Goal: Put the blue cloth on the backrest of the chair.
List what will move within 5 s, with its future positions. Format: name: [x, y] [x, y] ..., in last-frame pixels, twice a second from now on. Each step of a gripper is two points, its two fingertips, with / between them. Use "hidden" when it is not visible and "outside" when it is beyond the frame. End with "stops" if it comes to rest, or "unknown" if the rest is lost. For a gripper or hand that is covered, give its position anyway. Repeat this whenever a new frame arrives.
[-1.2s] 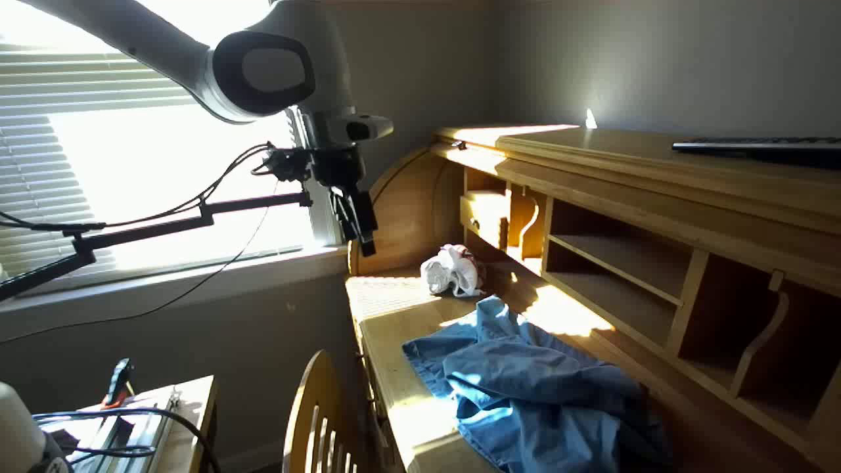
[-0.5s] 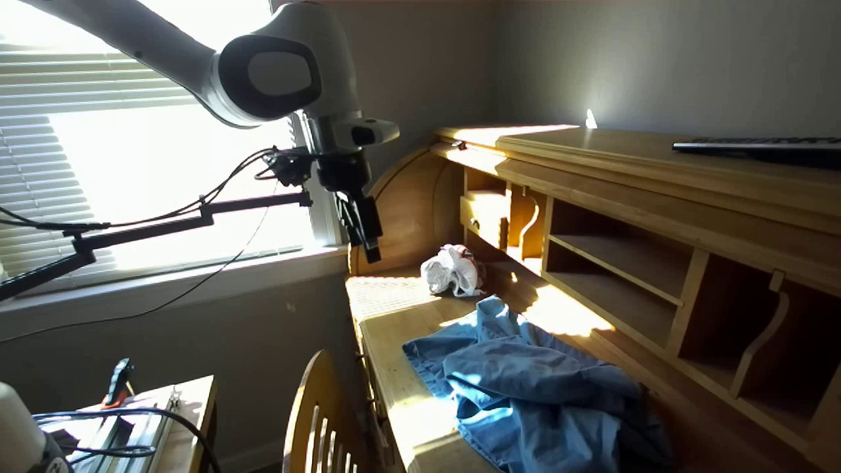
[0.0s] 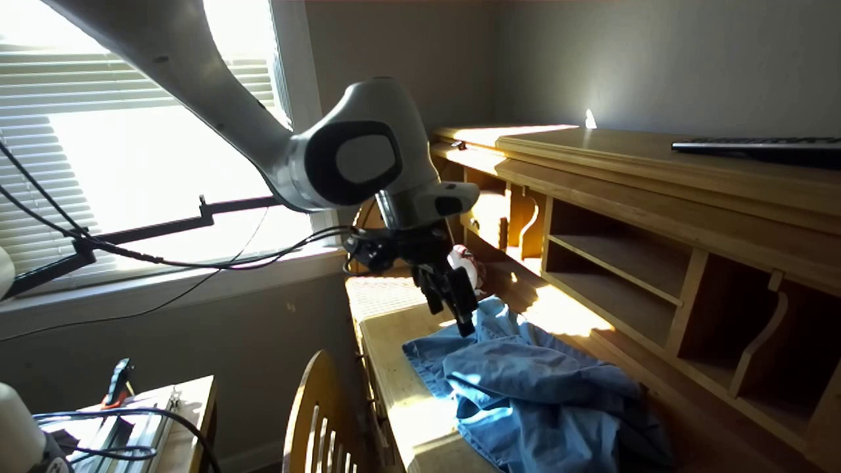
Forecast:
blue cloth: [536, 392] [536, 392] [536, 392] [536, 393] [533, 392] [521, 381] [505, 365] [509, 360] [504, 355] [499, 351] [460, 339]
gripper: [466, 331]/[439, 311] [487, 356]/[456, 339] [493, 364]/[466, 348] [492, 377]/[480, 368] [483, 364]/[482, 364] [469, 324]/[468, 324] [482, 253]/[481, 253] [519, 241]/[519, 241] [523, 241]/[523, 240] [502, 240]/[502, 239] [408, 209]/[408, 209]

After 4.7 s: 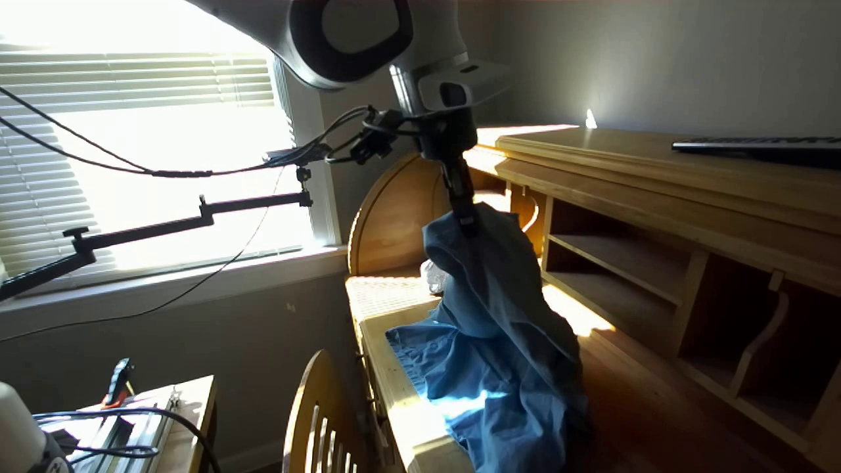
blue cloth: [497, 349] [442, 334] [388, 319] [340, 311] [317, 331] [295, 351] [280, 385] [291, 425] [304, 429] [308, 428] [311, 428]
gripper: [473, 235]/[473, 234] [379, 192]/[379, 192] [312, 163]/[312, 162] [272, 168]/[273, 167] [263, 205]/[263, 204] [214, 231]/[215, 231] [186, 312]/[188, 311] [228, 408]/[229, 408] [267, 448]/[270, 447] [251, 449]/[275, 447] [294, 421]/[333, 415]

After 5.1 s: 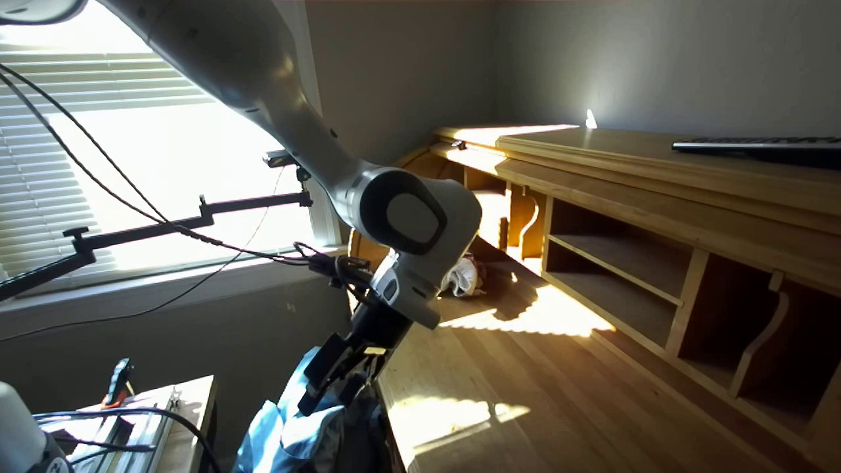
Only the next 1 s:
gripper: [304, 412]/[343, 405] [359, 376]/[390, 361] [381, 311]/[404, 289]

